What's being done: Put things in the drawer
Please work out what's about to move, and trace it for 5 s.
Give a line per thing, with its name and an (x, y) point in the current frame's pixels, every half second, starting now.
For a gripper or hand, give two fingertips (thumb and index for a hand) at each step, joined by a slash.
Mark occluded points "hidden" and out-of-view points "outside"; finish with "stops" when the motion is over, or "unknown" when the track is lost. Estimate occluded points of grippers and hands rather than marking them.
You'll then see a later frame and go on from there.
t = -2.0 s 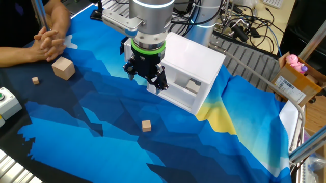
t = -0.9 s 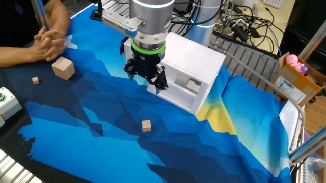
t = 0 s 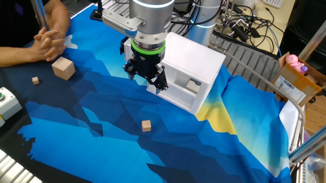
gripper: (158, 93)/(133, 80) (158, 93)/(134, 80) (155, 93)/(143, 87) (152, 98)/(147, 96) (153, 112)/(142, 105) (153, 121)/(140, 113) (152, 126)/(140, 118) (154, 127)/(142, 119) (154, 127)/(146, 121) (156, 128)/(144, 119) (156, 127)/(144, 118)

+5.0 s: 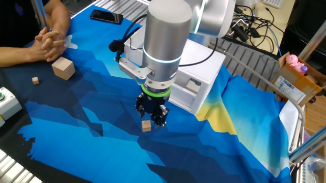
medium wooden cube: (146, 126) (146, 126) (146, 126) (147, 124) (146, 114) (144, 93) (138, 70) (131, 62) (139, 60) (144, 63) (145, 63)
white plastic drawer cabinet: (185, 73) (185, 73) (185, 73) (185, 73) (185, 73) (185, 73) (185, 73) (185, 73) (185, 73) (182, 74) (177, 79)
white drawer with black handle: (150, 53) (150, 53) (150, 53) (150, 53) (150, 53) (150, 53) (150, 53) (150, 53) (150, 54) (145, 59) (140, 70)
human hand on the left: (45, 28)/(59, 33) (45, 28)/(59, 33) (45, 28)/(59, 33) (45, 28)/(58, 32) (46, 28)/(58, 32) (52, 34)/(64, 40) (60, 40)/(67, 45) (62, 41)/(69, 47) stops
human hand on the right: (35, 38)/(42, 49) (35, 38)/(42, 49) (35, 38)/(42, 49) (35, 38)/(43, 49) (36, 37)/(44, 47) (68, 38)/(74, 48) (104, 40)/(113, 41) (112, 40)/(122, 41) (114, 43)/(122, 43) (108, 47)/(116, 48) (90, 71)/(104, 72)
gripper: (156, 127)/(144, 118) (156, 129)/(143, 121) (155, 130)/(142, 122) (153, 129)/(143, 123) (152, 118)/(144, 113) (149, 91)/(140, 87) (142, 66)/(132, 62) (139, 62)/(130, 58) (147, 62)/(138, 57) (151, 66)/(142, 61) (151, 65)/(141, 60)

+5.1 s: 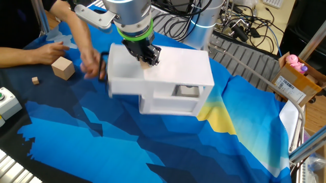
medium wooden cube: (145, 63) (138, 66) (133, 73) (133, 84) (137, 87) (143, 95) (144, 99) (144, 103) (144, 106) (144, 110) (144, 113)
white plastic drawer cabinet: (176, 80) (178, 84) (181, 90) (184, 98) stops
white drawer with black handle: (139, 73) (141, 81) (144, 95) (151, 112) stops
human hand on the left: (63, 42)/(69, 48) (63, 43)/(70, 49) (64, 44)/(70, 51) (64, 45)/(70, 52) (64, 46)/(70, 52) (63, 46)/(67, 51) (62, 46)/(65, 51) (61, 46)/(64, 52) (59, 47)/(62, 52) (58, 47)/(61, 53) (57, 48)/(59, 54)
human hand on the right: (86, 77)/(101, 78) (97, 72)/(112, 71) (107, 76)/(123, 74) (112, 97)/(130, 94) (91, 83)/(101, 80) (70, 60)/(76, 61) (64, 54)/(70, 57) (62, 52)/(68, 56) (61, 50)/(66, 56) (59, 48)/(64, 56) (57, 47)/(62, 56)
gripper: (151, 65)/(141, 60) (139, 67)/(130, 62) (139, 76)/(130, 70) (139, 86)/(130, 80) (141, 88)/(133, 82) (150, 98)/(143, 91) (150, 102)/(143, 94) (150, 105)/(142, 95) (150, 106)/(142, 96) (161, 99)/(159, 96) (162, 98)/(160, 96)

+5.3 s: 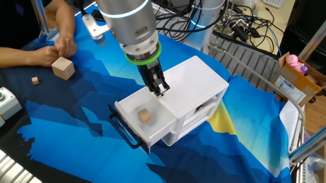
gripper: (162, 98)/(160, 96) (162, 98)/(160, 96) (162, 98)/(160, 96) (160, 98)/(160, 98) (178, 92)/(178, 92) (175, 95)/(175, 95) (169, 89)/(169, 89) stops

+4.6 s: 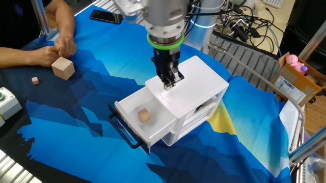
medium wooden cube: (144, 115) (144, 115) (144, 115) (144, 115) (144, 115) (144, 115) (144, 115) (144, 115) (144, 115) (146, 114) (152, 109)
white drawer with black handle: (153, 112) (153, 112) (153, 112) (153, 112) (153, 112) (153, 112) (153, 112) (153, 112) (153, 112) (155, 111) (162, 106)
human hand on the left: (56, 48)/(59, 54) (56, 48)/(59, 54) (56, 48)/(59, 54) (56, 48)/(59, 54) (56, 48)/(59, 54) (56, 48)/(59, 54) (56, 48)/(59, 54) (56, 48)/(59, 54) (57, 48)/(61, 54) (61, 49)/(66, 54) (63, 50)/(68, 55)
human hand on the right: (56, 46)/(61, 55) (56, 46)/(61, 55) (56, 46)/(61, 55) (56, 46)/(61, 55) (56, 46)/(61, 55) (56, 46)/(61, 55) (56, 46)/(61, 55) (56, 46)/(61, 55) (100, 56)/(111, 57) (145, 70)/(156, 68) (155, 76)/(167, 72)
gripper: (168, 89)/(168, 89) (168, 89)/(168, 89) (168, 89)/(168, 89) (168, 90)/(168, 90) (168, 89)/(168, 89) (163, 99)/(159, 95) (142, 117)/(132, 109) (129, 124)/(120, 116) (124, 130)/(116, 122) (123, 131)/(121, 129) (139, 123)/(139, 123)

